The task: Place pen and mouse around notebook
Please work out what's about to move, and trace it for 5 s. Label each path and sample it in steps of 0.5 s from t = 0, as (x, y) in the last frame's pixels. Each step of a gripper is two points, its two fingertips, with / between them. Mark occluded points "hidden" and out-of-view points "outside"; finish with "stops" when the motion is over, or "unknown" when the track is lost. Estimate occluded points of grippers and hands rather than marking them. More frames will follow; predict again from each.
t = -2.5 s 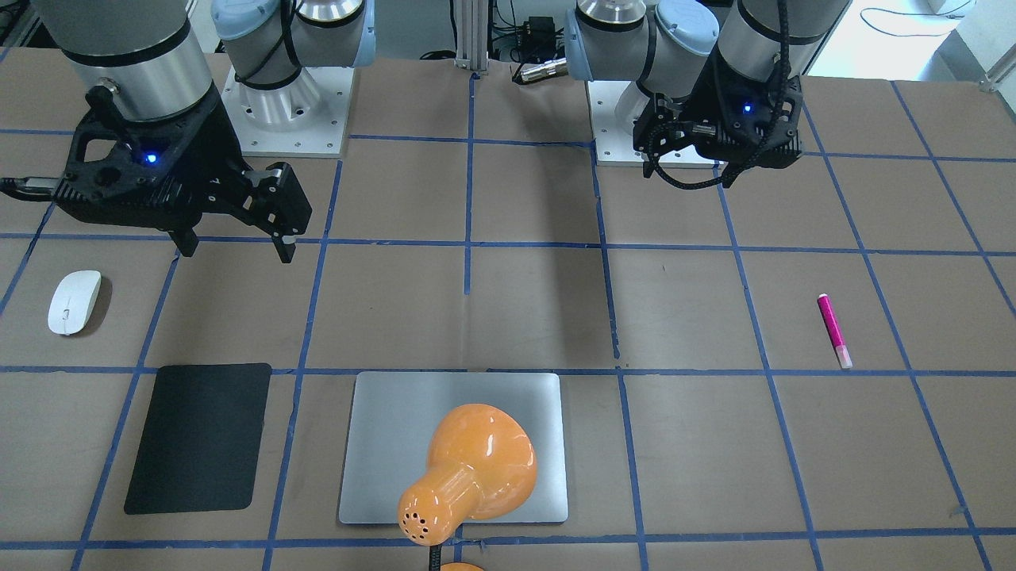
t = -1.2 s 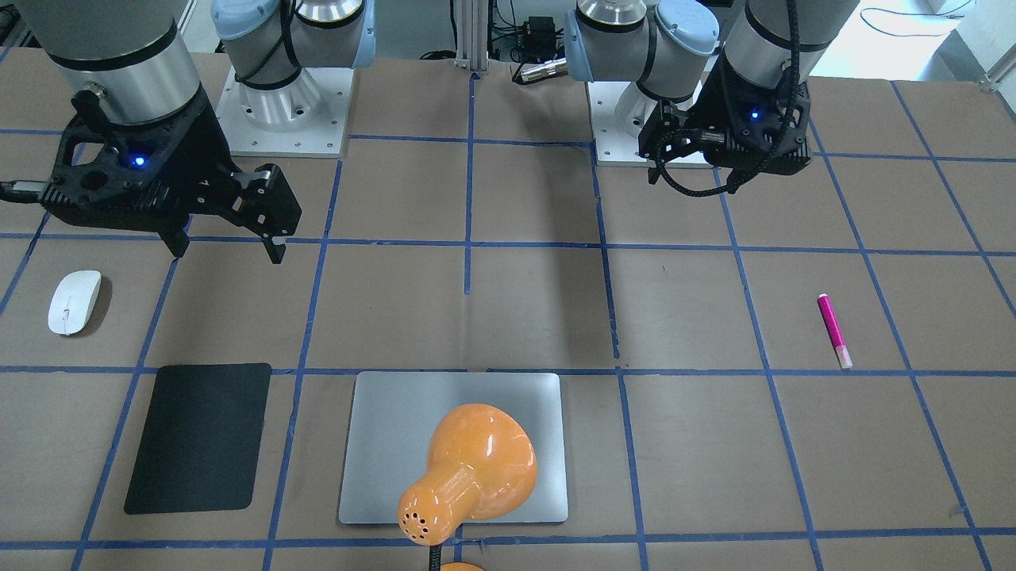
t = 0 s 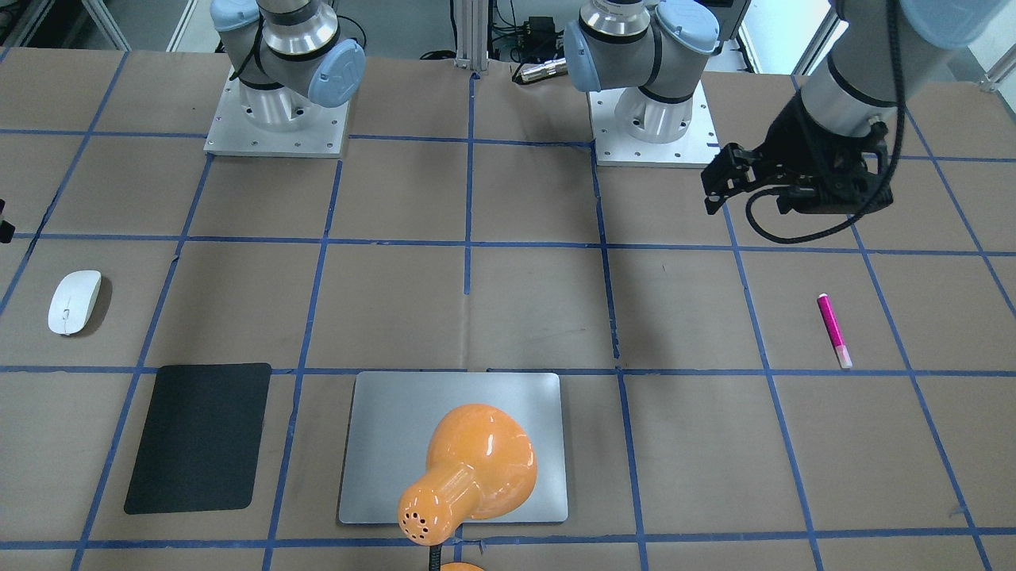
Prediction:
white computer mouse: (75, 301) (75, 301) (75, 301) (75, 301) (73, 302) (68, 305) (22, 334) (94, 384) (175, 436) (191, 439) (202, 441)
robot's left gripper: (778, 209)/(712, 210) (855, 246)/(800, 256) (874, 282)/(821, 291) (871, 306)/(817, 308) (861, 322)/(810, 322) (856, 326)/(810, 327) (840, 331)/(817, 331) stops
robot's right gripper: (9, 239)/outside (57, 280)/outside (90, 296)/(32, 292) (99, 297)/(45, 294) (104, 296)/(58, 294) (98, 297)/(62, 295) (60, 322)/(16, 322) (120, 380)/(72, 382) (203, 421)/(160, 422) (227, 426)/(186, 426) (229, 425)/(175, 425)

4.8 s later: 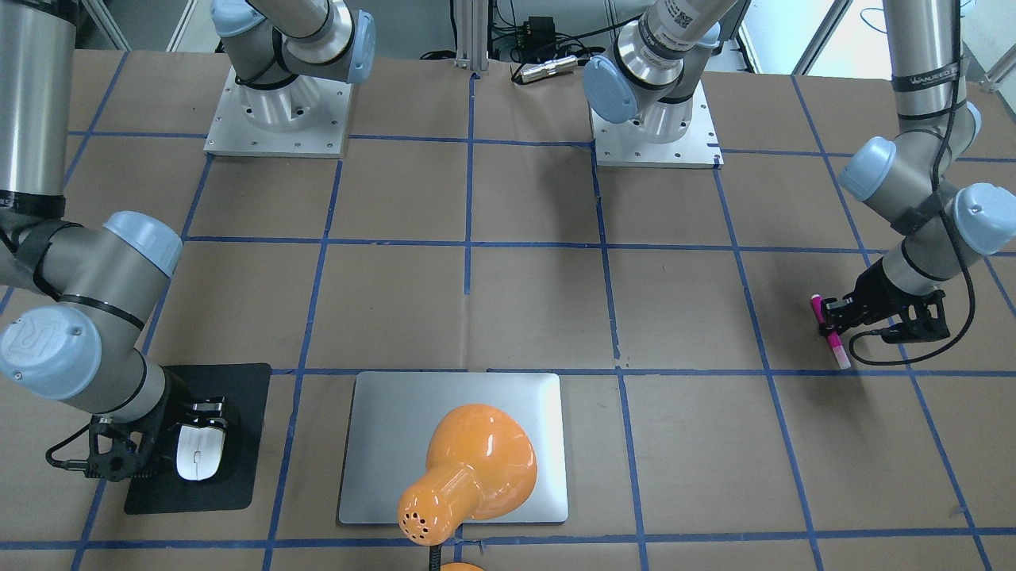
pink pen: (830, 332) (823, 331) (816, 330) (772, 325) (680, 313) (592, 303) (549, 309) (507, 315) (475, 320) (473, 323) (470, 327)
robot's left gripper: (831, 332)/(822, 332) (838, 327)/(829, 329) (832, 328)/(823, 330) (780, 326)/(772, 330) (677, 313)/(671, 320) (587, 295)/(583, 303) (536, 283)/(534, 292) (504, 300)/(503, 308) (475, 318)/(474, 327) stops
robot's right gripper: (228, 425)/(183, 426) (222, 419)/(161, 419) (202, 320)/(131, 317) (261, 227)/(180, 215) (289, 206)/(203, 195) (294, 230)/(209, 220) (288, 232)/(202, 222) stops

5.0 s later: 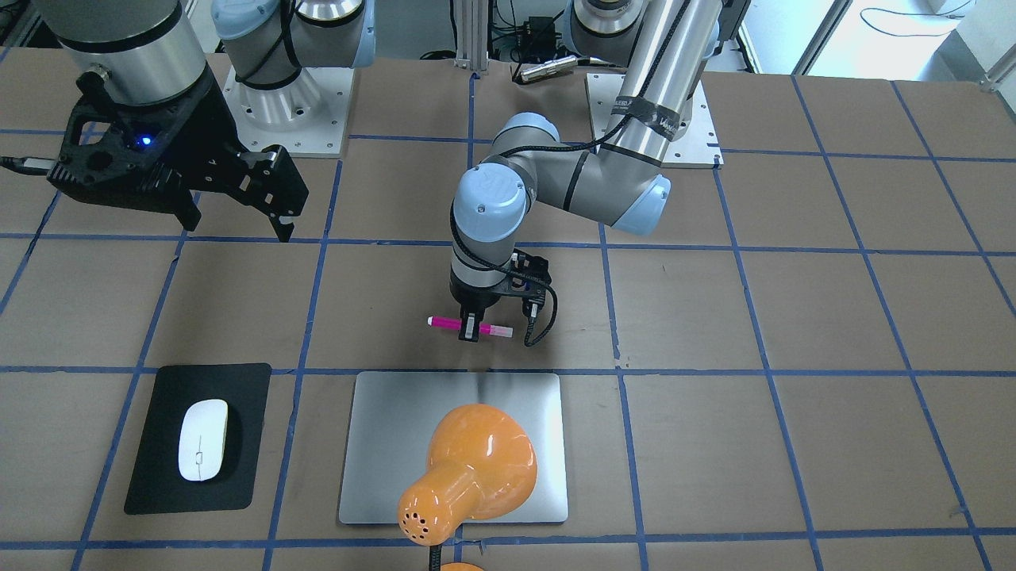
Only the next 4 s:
robot's left gripper: (471, 323)/(469, 333) (475, 306)/(467, 343) (534, 304)/(506, 347) (633, 279)/(588, 315) (729, 236)/(669, 261) (753, 205)/(687, 219) (734, 190)/(670, 203) (729, 183)/(662, 187) (729, 179)/(661, 180)

